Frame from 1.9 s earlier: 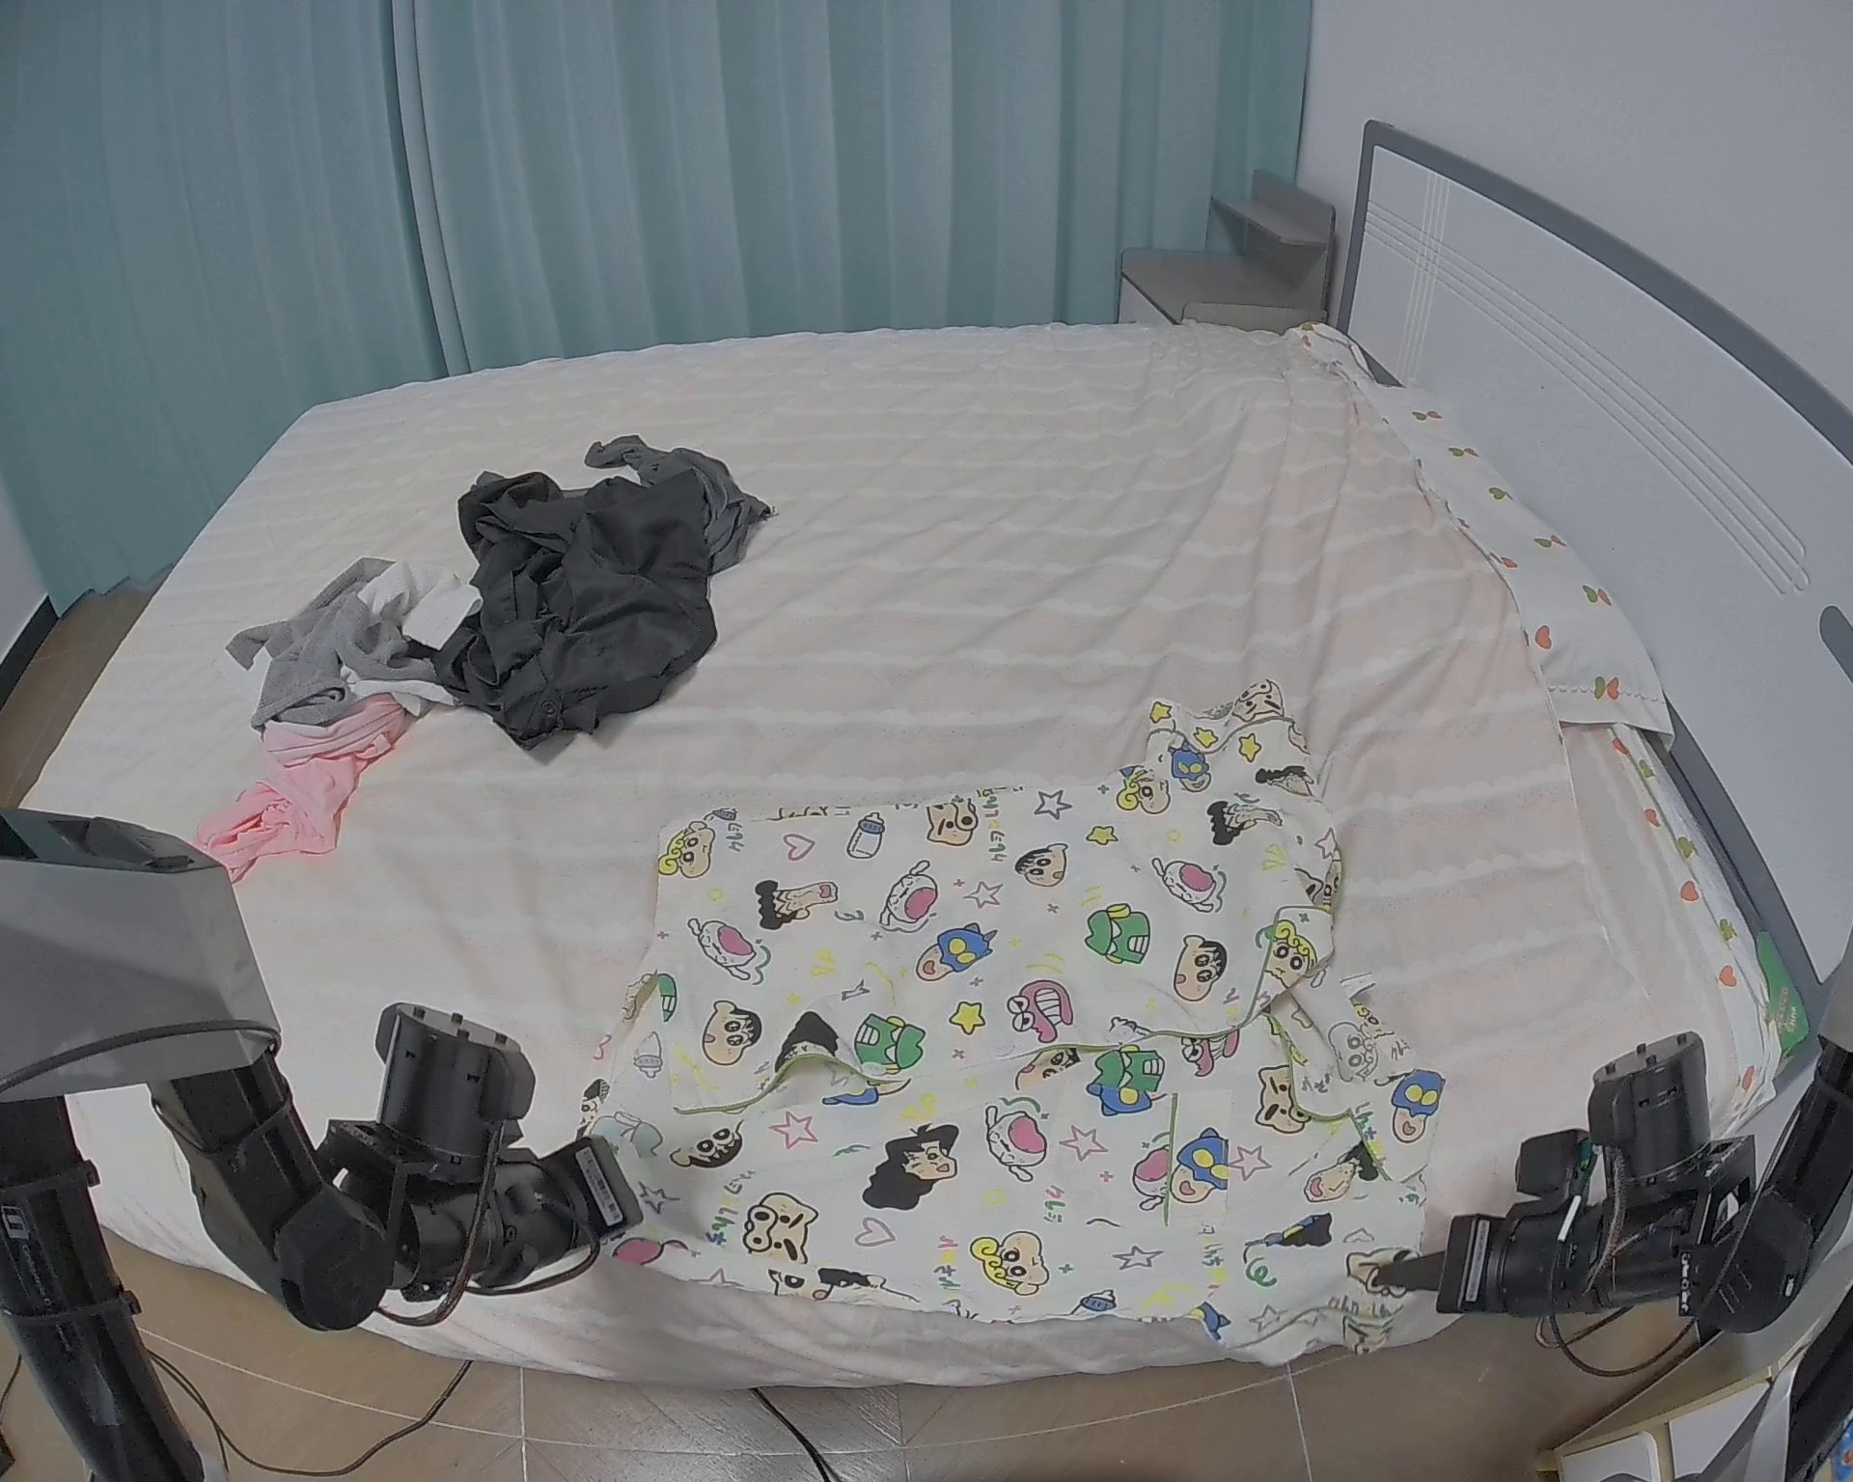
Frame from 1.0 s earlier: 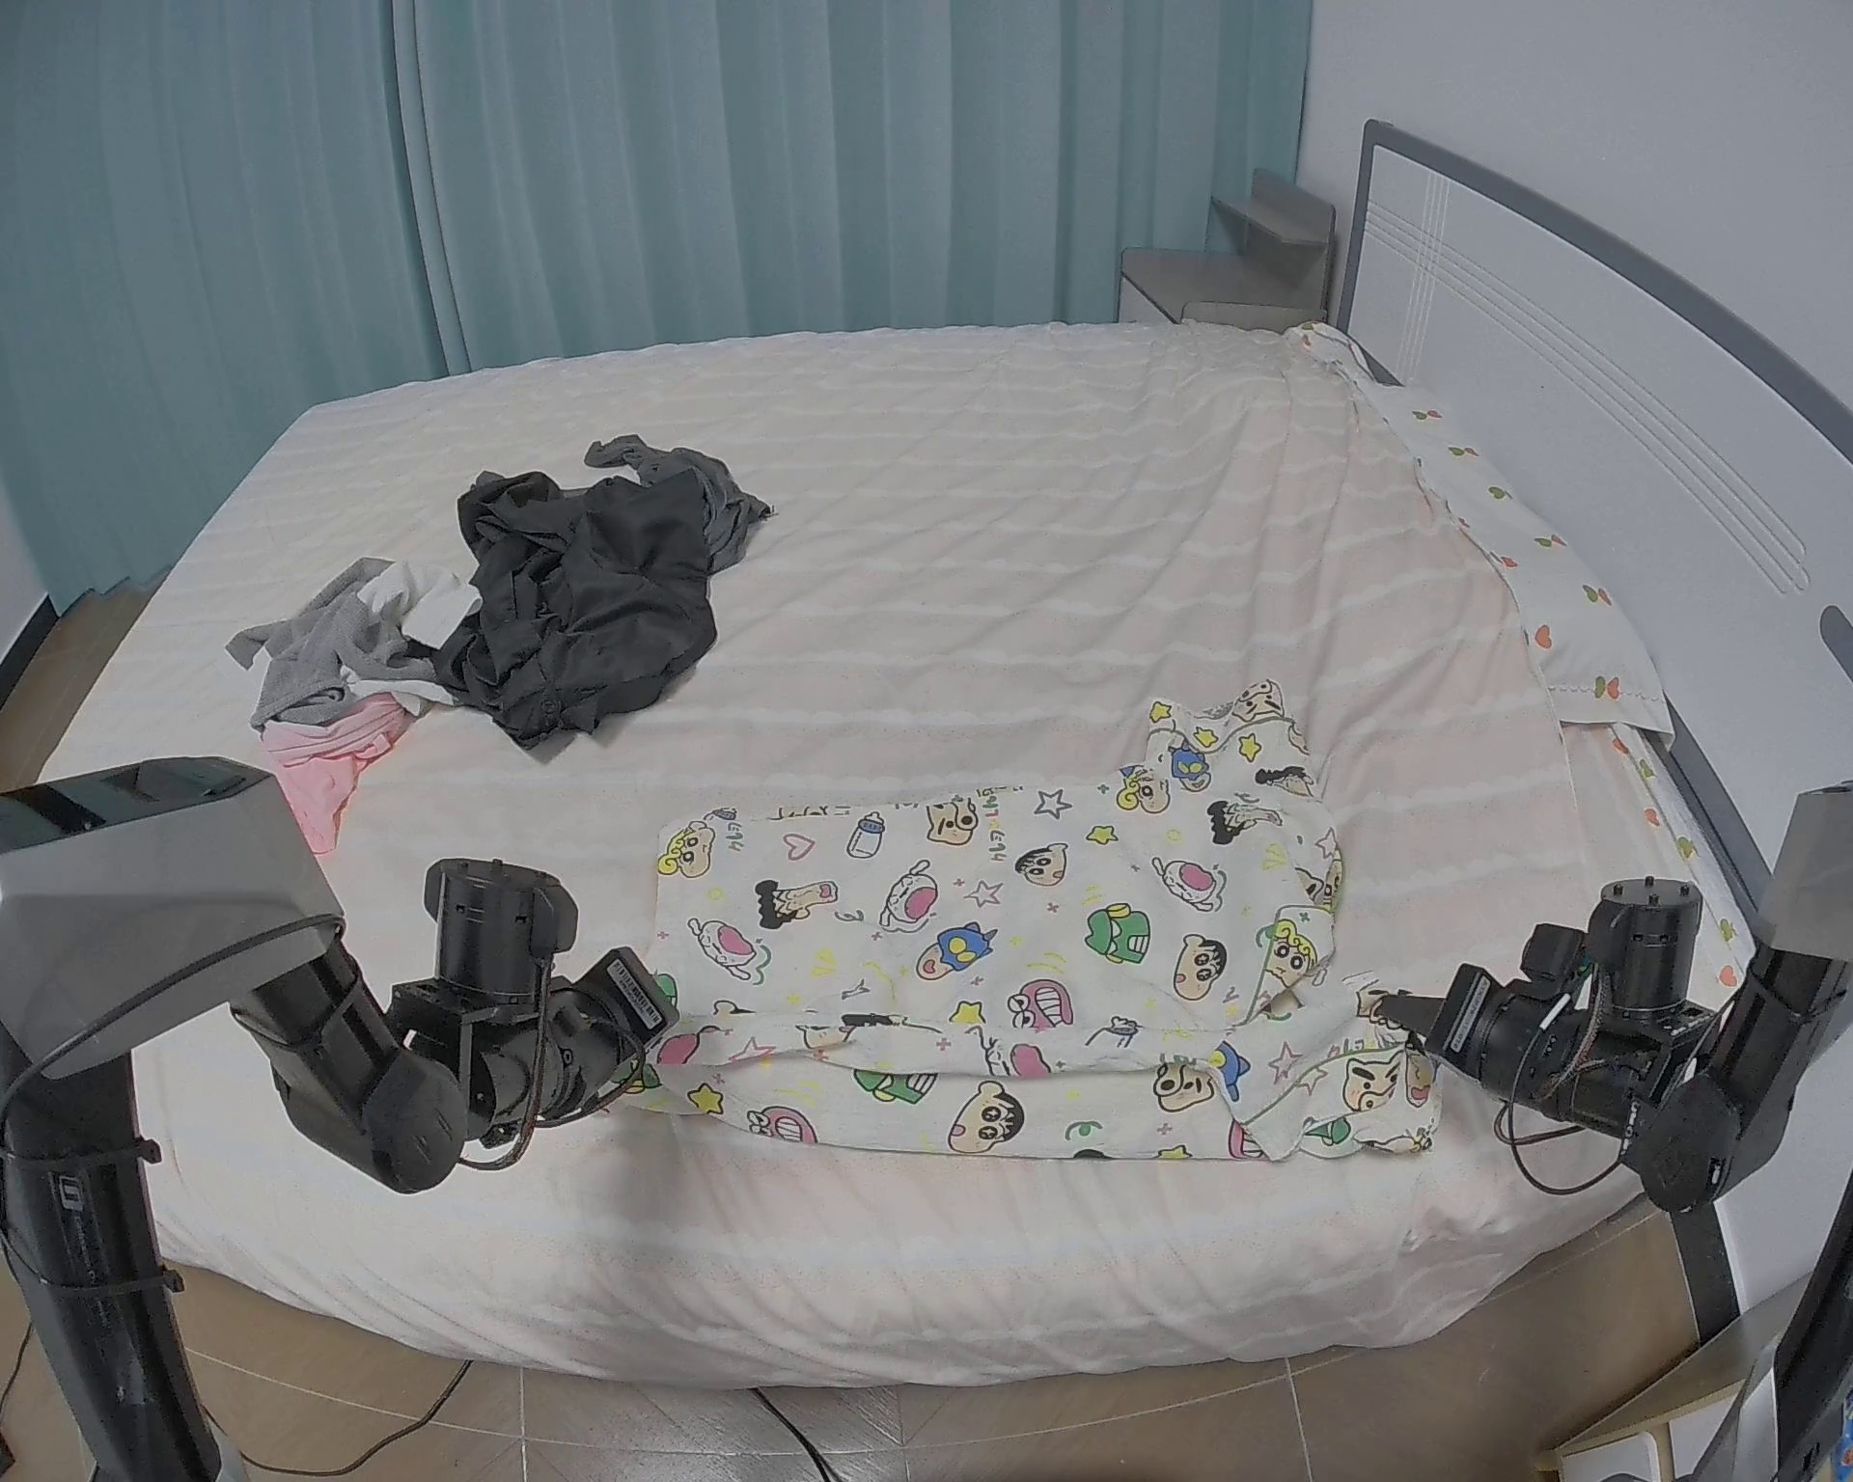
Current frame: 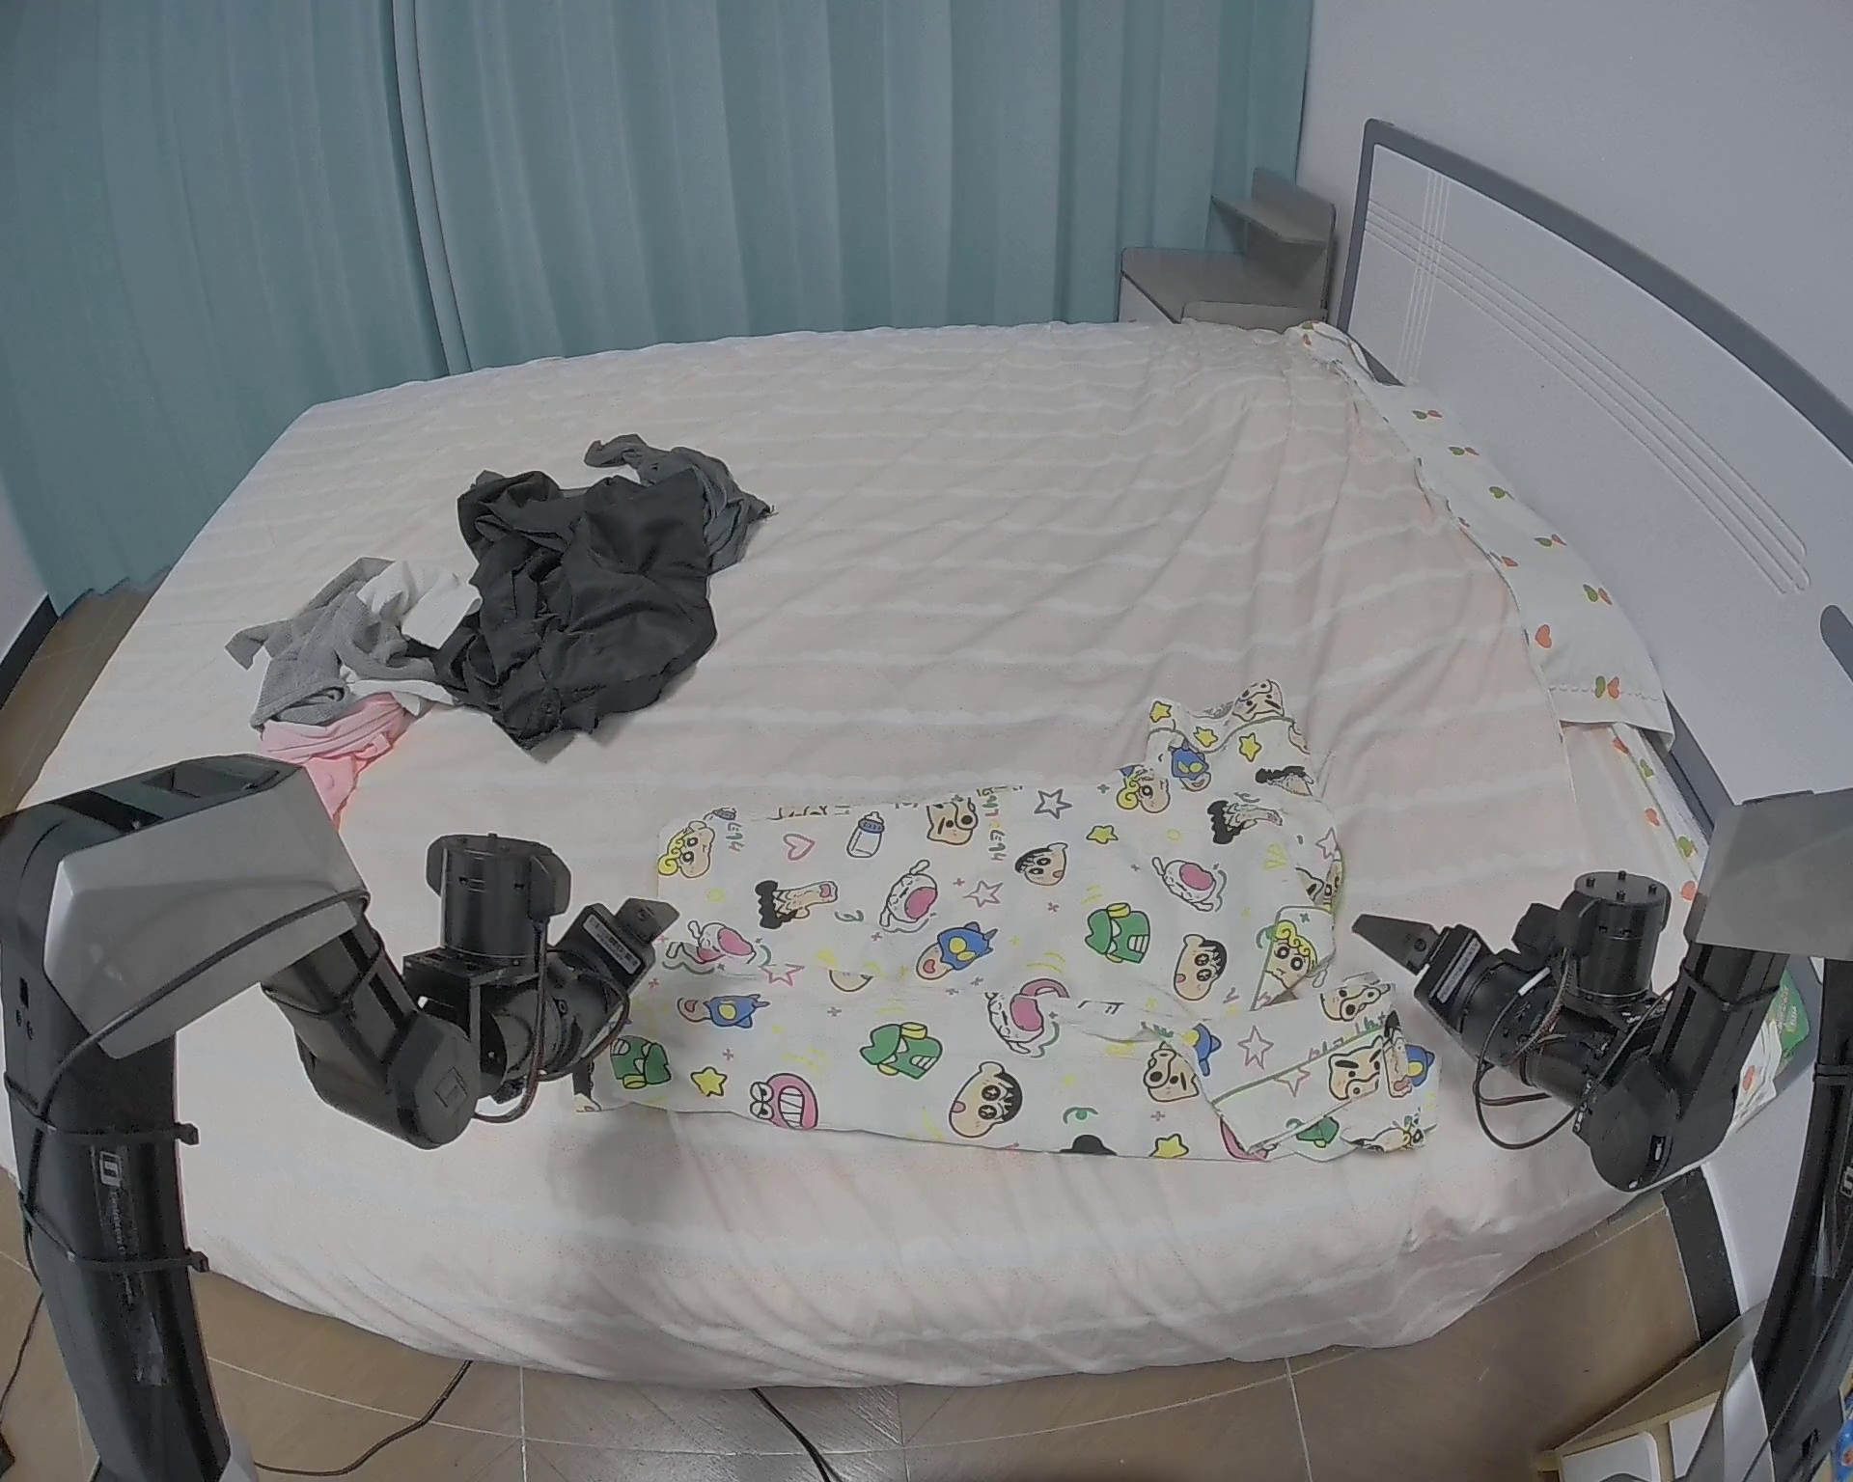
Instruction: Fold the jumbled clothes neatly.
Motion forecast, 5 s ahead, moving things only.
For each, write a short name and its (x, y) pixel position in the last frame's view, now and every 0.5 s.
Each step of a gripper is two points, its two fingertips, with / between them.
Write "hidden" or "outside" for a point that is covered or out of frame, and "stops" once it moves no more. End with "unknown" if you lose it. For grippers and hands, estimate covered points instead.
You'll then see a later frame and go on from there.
robot's left gripper: (583, 1004)/(656, 907) (518, 1037)/(580, 931) (556, 1125)/(589, 1022) (555, 1180)/(586, 1091) (558, 1192)/(590, 1103) (558, 1194)/(590, 1104) (562, 1198)/(601, 1109) stops
robot's right gripper: (1368, 906)/(1427, 974) (1421, 890)/(1467, 978) (1297, 1011)/(1361, 1098) (1259, 1050)/(1332, 1134) (1248, 1043)/(1321, 1127) (1325, 1053)/(1395, 1137) (1262, 1123)/(1345, 1196) (1212, 1069)/(1293, 1146) (1221, 1041)/(1298, 1121) (1222, 1044)/(1298, 1123) (1274, 1062)/(1282, 1070)

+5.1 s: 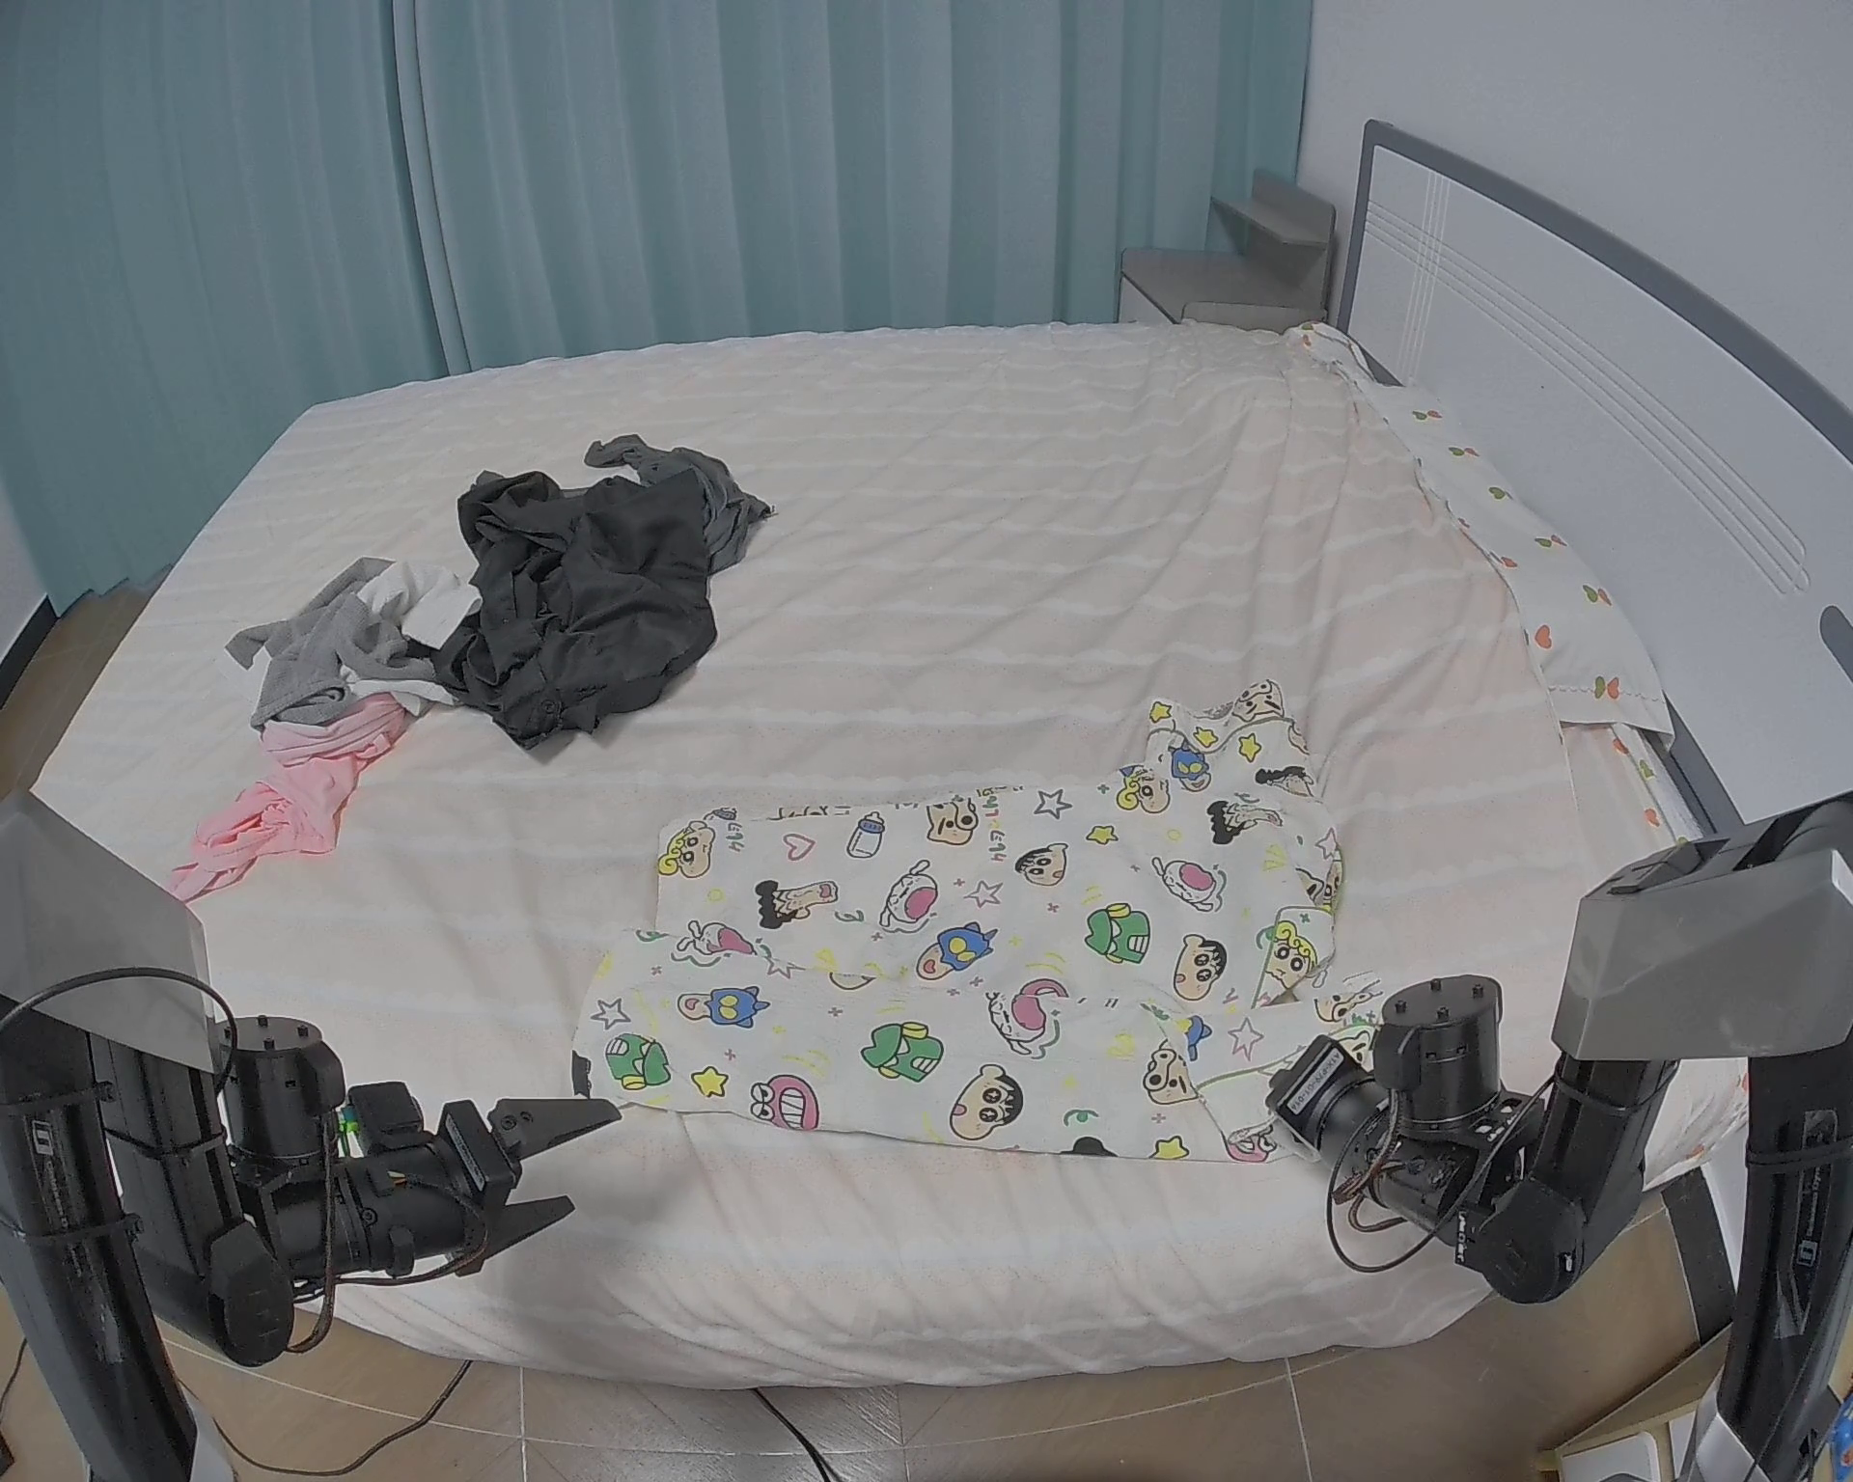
robot's right gripper: (1278, 1066)/(1281, 1070) (1282, 1032)/(1286, 1036) (1279, 975)/(1284, 978) (1306, 979)/(1311, 982) (1291, 1094)/(1296, 1096) (1272, 1157)/(1277, 1159) (1220, 1142)/(1334, 1190) (1260, 1068)/(1354, 1150) (1256, 1021)/(1325, 1123) (1321, 962)/(1375, 1065) (1365, 1040)/(1439, 1122)

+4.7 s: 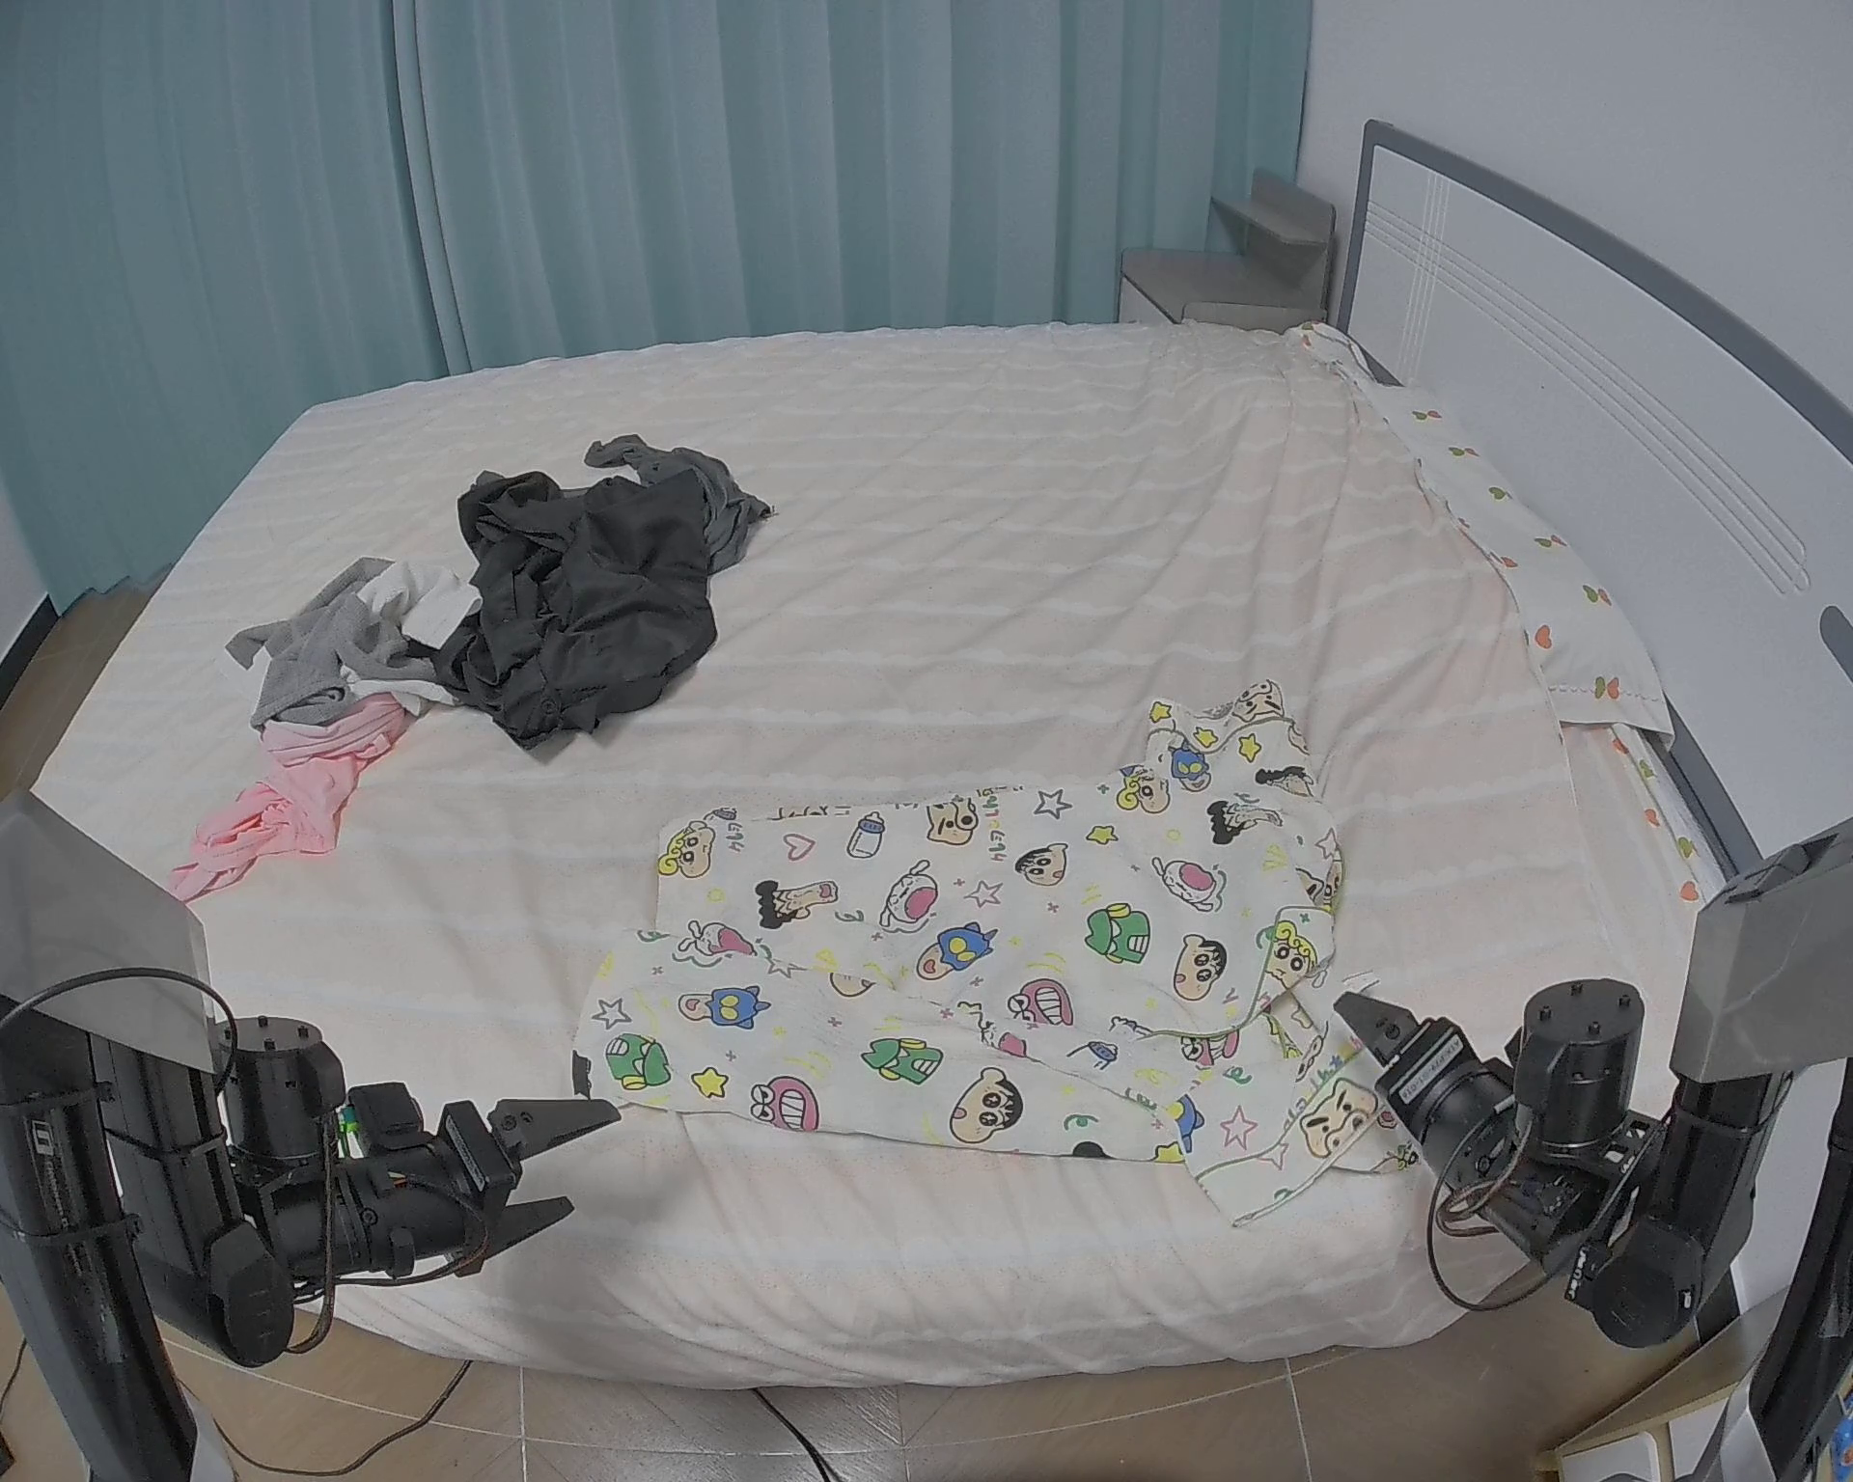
white cartoon-print pajama shirt: (1028, 970) (1028, 970) (1028, 970) (1031, 972) (1033, 983) (1035, 1055) (1037, 1149) (1037, 1188) stops
robot's left gripper: (564, 1200)/(605, 1112) (564, 1200)/(605, 1112) (564, 1200)/(605, 1112) (564, 1200)/(605, 1113) (571, 1213)/(643, 1154) (599, 1191)/(684, 1140) (589, 1068)/(677, 1018) (587, 1036)/(694, 1007) (600, 987)/(707, 961) (623, 1026)/(731, 1004) (690, 1022)/(709, 1019)
robot's right gripper: (1351, 998)/(1415, 1091) (1343, 1019)/(1421, 1096) (1244, 1018)/(1329, 1079) (1316, 1006)/(1390, 1076) (1404, 912)/(1463, 1000) (1443, 937)/(1500, 1025) (1419, 952)/(1479, 1036) (1399, 964)/(1463, 1044) (1377, 986)/(1447, 1062) (1368, 973)/(1439, 1049) (1345, 943)/(1420, 1014)

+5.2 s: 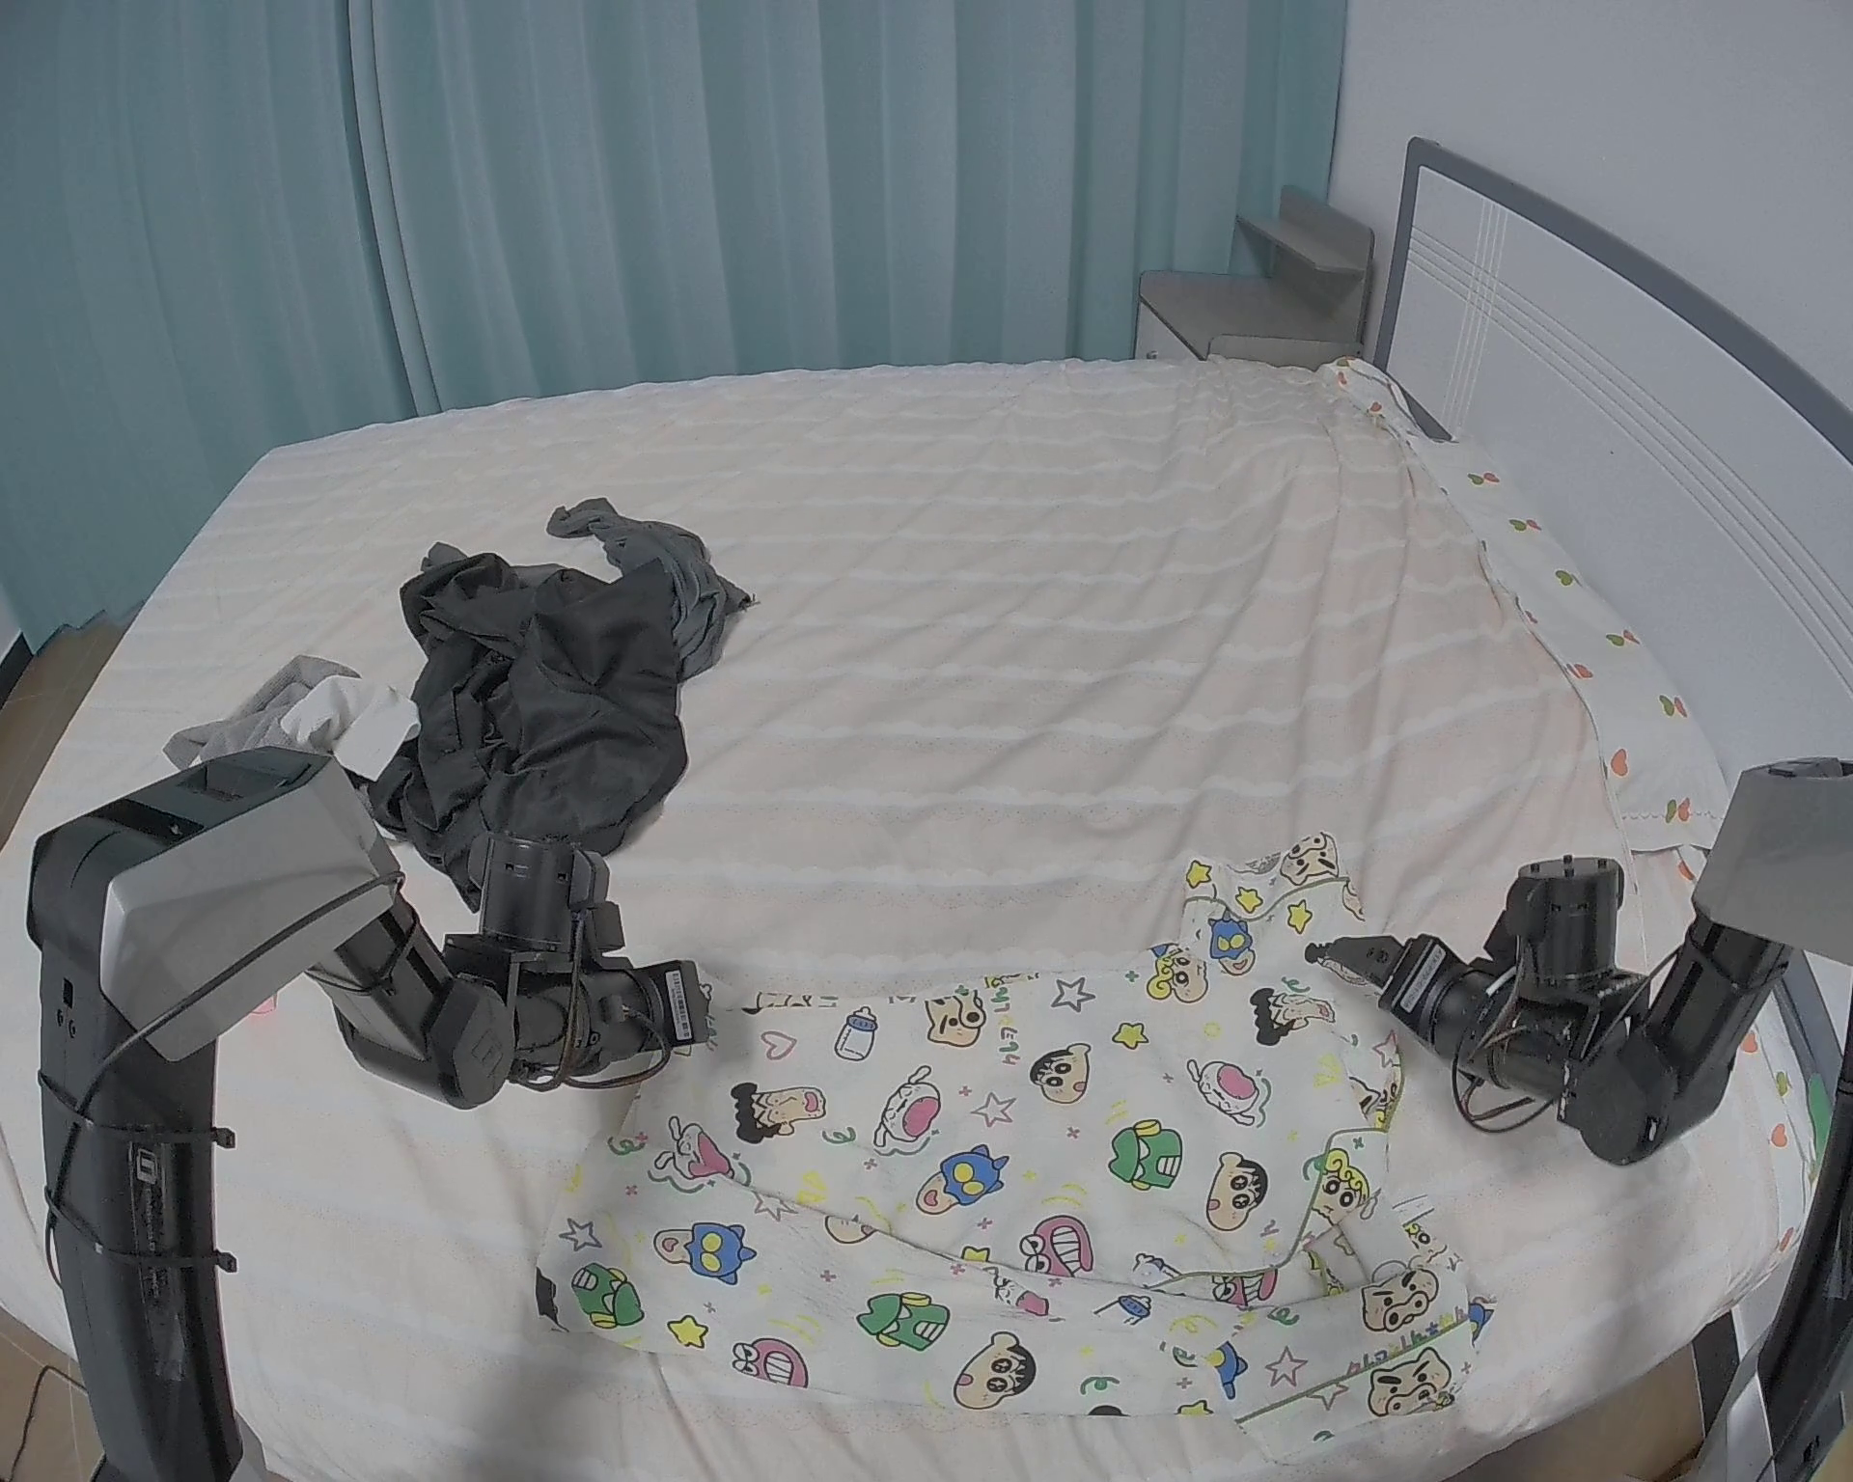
white cartoon-print pajama shirt: (1034, 1190) (1030, 1181) (1028, 1176) (1028, 1177) (1028, 1178) (1028, 1178) (1028, 1166) (1028, 1147) (1029, 1129) (1034, 1117) (1034, 1115)
robot's left gripper: (691, 994)/(696, 993) (679, 956)/(684, 955) (676, 946)/(682, 945) (676, 952)/(681, 951) (676, 958)/(681, 957) (677, 952)/(682, 951) (664, 932)/(670, 931) (651, 883)/(657, 882) (655, 855)/(661, 853) (665, 812)/(671, 811) (635, 821)/(641, 821)
robot's right gripper: (1333, 932)/(1413, 1001) (1313, 876)/(1392, 931) (1287, 896)/(1368, 937) (1283, 862)/(1370, 894) (1269, 875)/(1356, 903) (1272, 912)/(1288, 917) (1314, 876)/(1318, 877) (1331, 839)/(1335, 841) (1341, 823)/(1344, 824) (1349, 825)/(1352, 826) (1359, 801)/(1363, 803)

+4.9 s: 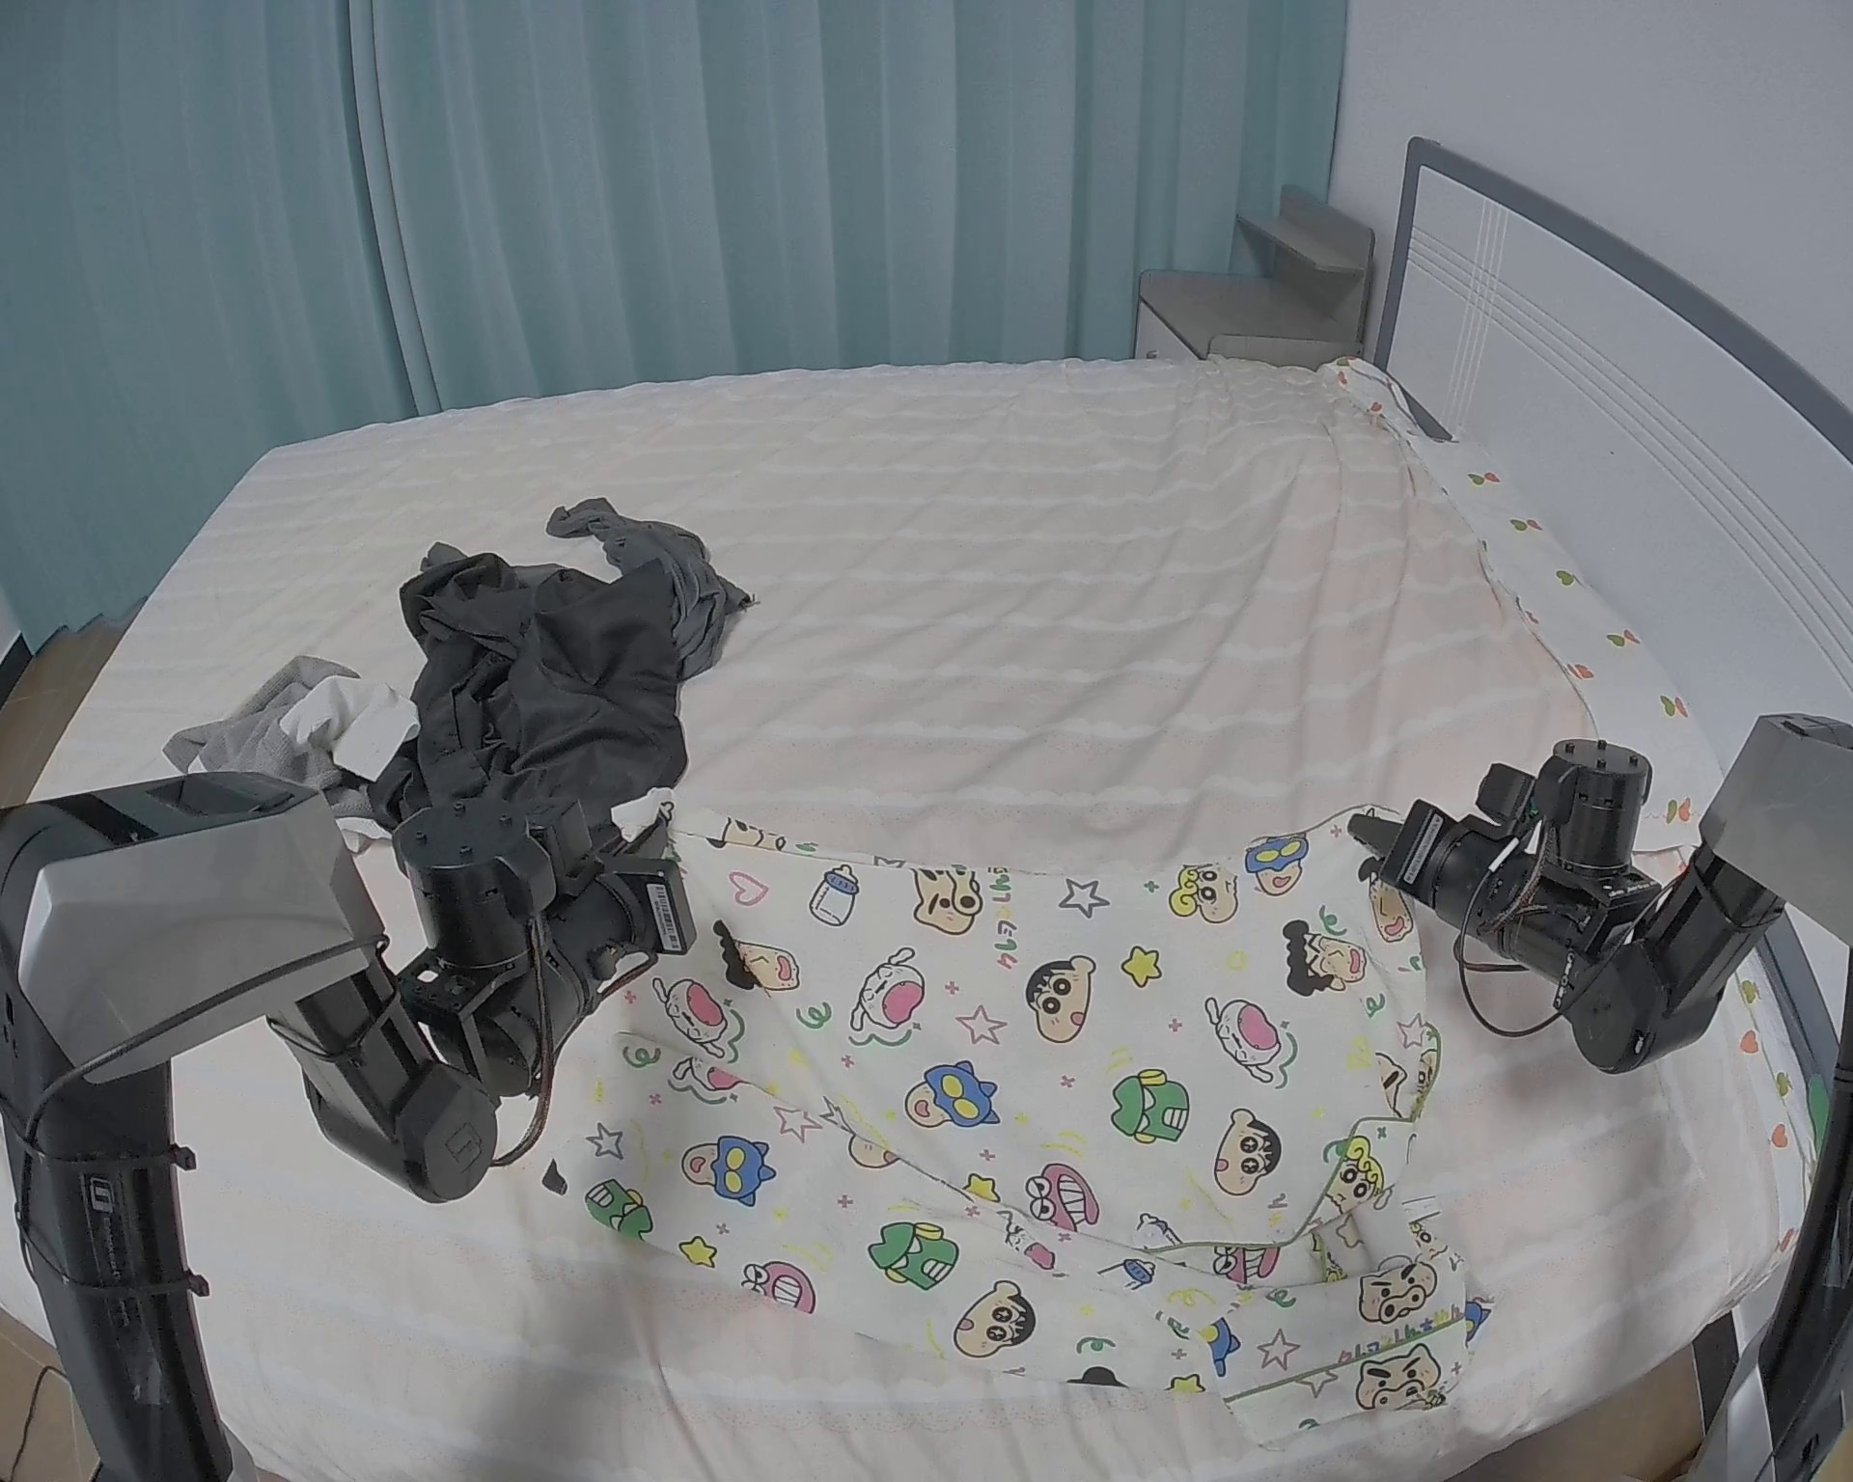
white cartoon-print pajama shirt: (1034, 1114) (1037, 1116) (1042, 1129) (1047, 1159) (1053, 1189) stops
robot's left gripper: (640, 822)/(646, 822) (653, 843)/(658, 842) (663, 874)/(668, 874) (668, 927)/(673, 927) (675, 988)/(681, 989) (628, 1013)/(729, 1021) (569, 1006)/(690, 1000) (572, 1104)/(658, 1048) (576, 1205)/(657, 1146) (576, 1206)/(655, 1143) (573, 1197)/(647, 1127)
robot's right gripper: (1356, 808)/(1359, 810) (1377, 811)/(1380, 813) (1380, 943)/(1383, 944) (1381, 1107)/(1384, 1106) (1362, 1200)/(1366, 1198) (1337, 1229)/(1375, 1212) (1368, 1189)/(1459, 1163) (1445, 1057)/(1521, 1060) (1346, 1136)/(1435, 1109) (1346, 1137)/(1352, 1135) (1335, 1114)/(1340, 1111)

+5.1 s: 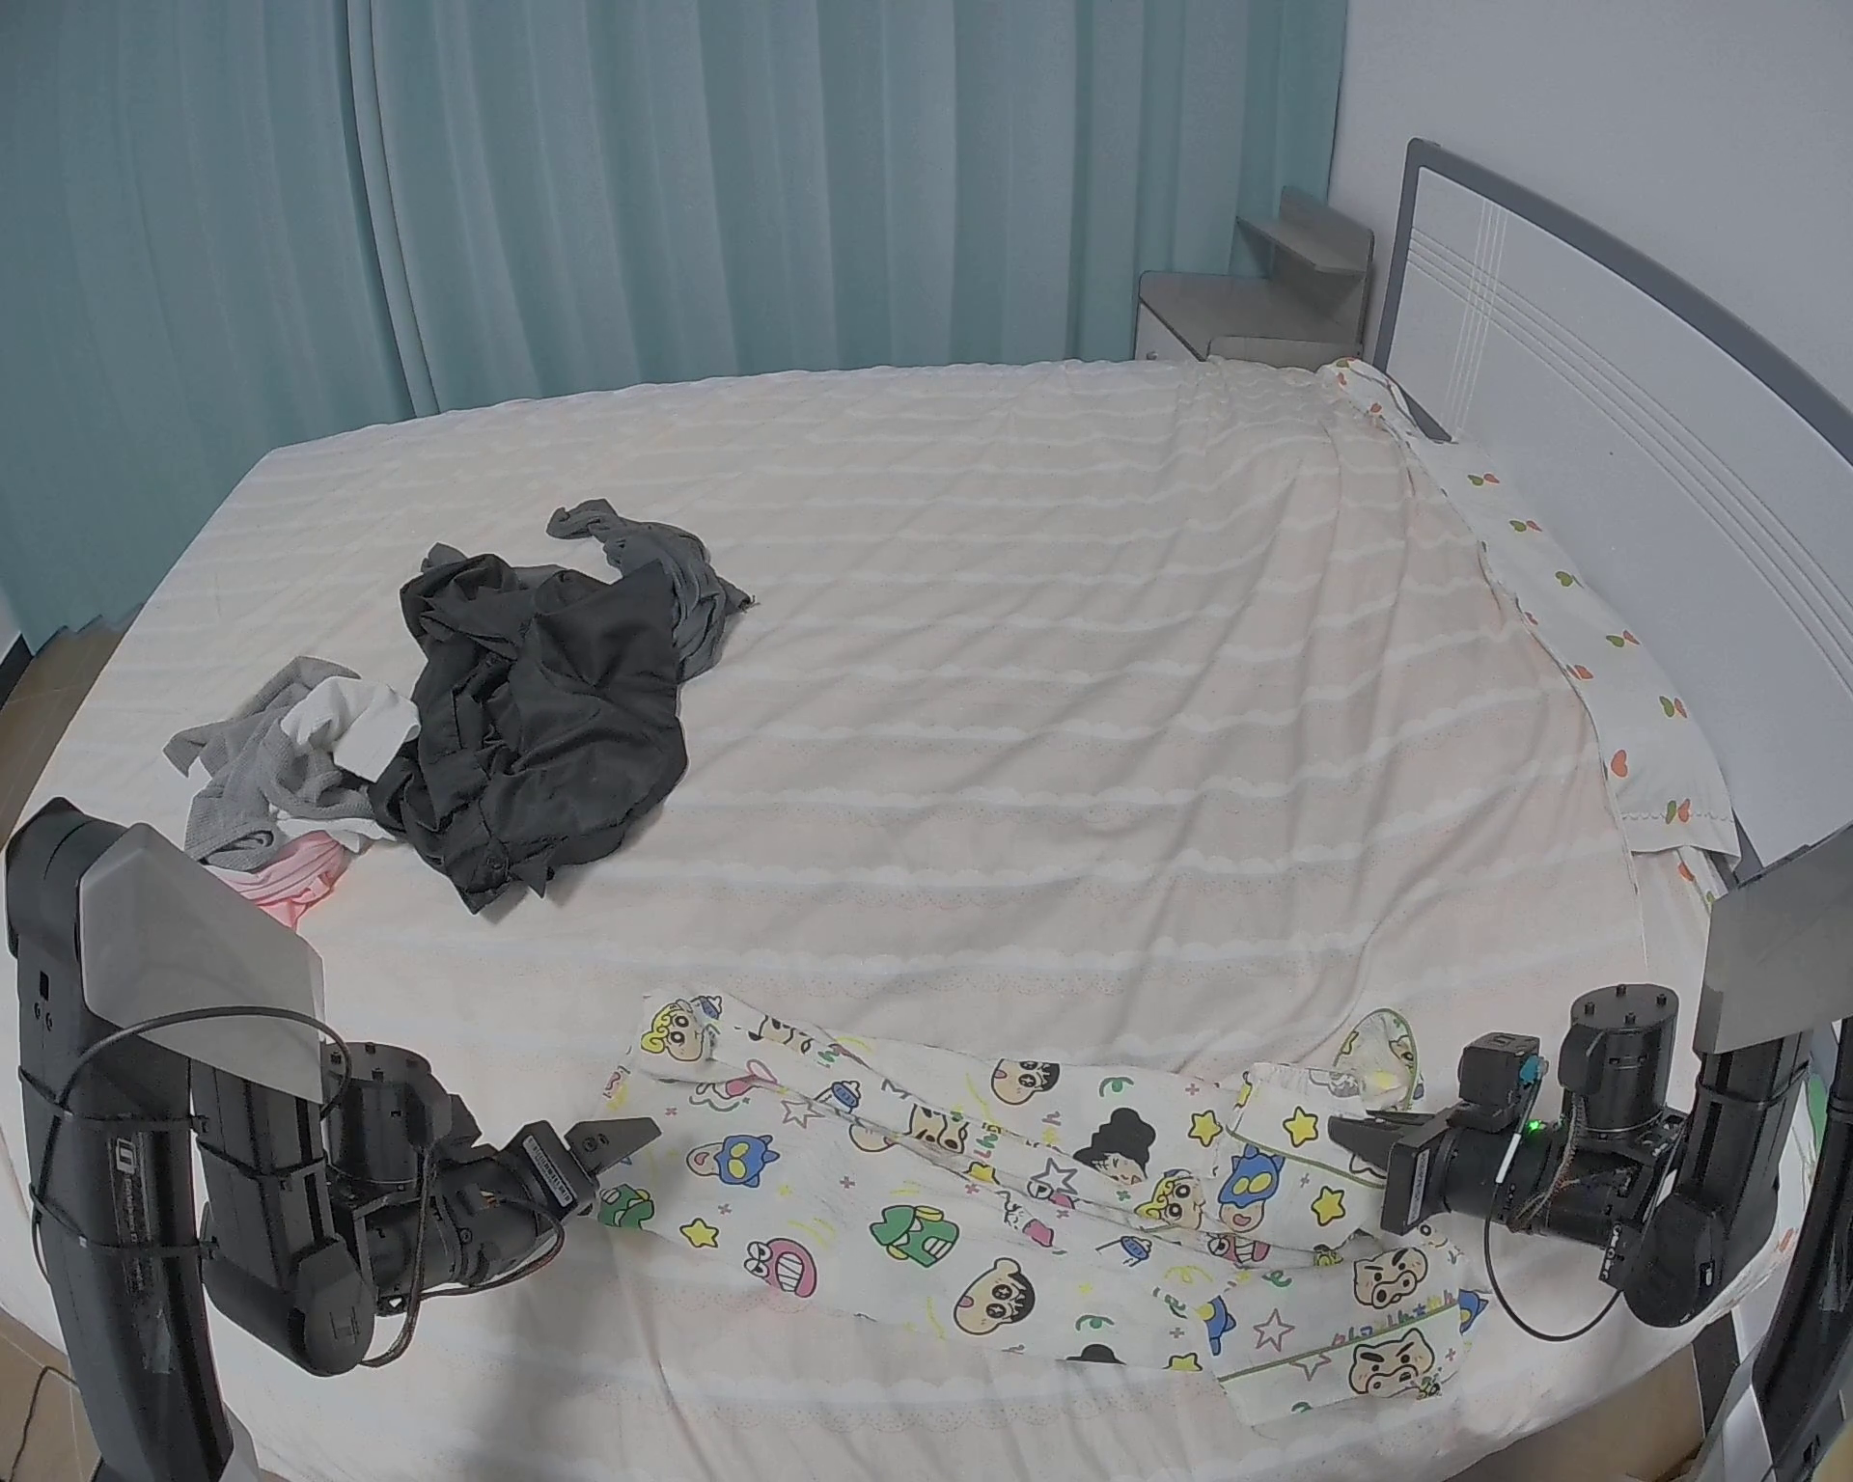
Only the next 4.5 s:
robot's left gripper: (573, 1196)/(647, 1127) (572, 1195)/(647, 1126) (549, 1146)/(628, 1080) (491, 1033)/(609, 1034) (470, 1024)/(592, 1047) (454, 1023)/(568, 1085) (452, 998)/(562, 1054) (568, 975)/(684, 1016) (549, 1007)/(657, 1064) (541, 972)/(652, 1016)
robot's right gripper: (1334, 1109)/(1340, 1106) (1306, 1095)/(1406, 1057) (1483, 918)/(1568, 969) (1683, 901)/(1740, 1007) (1670, 960)/(1709, 1071) (1629, 1025)/(1667, 1129) (1631, 1068)/(1658, 1161) stops

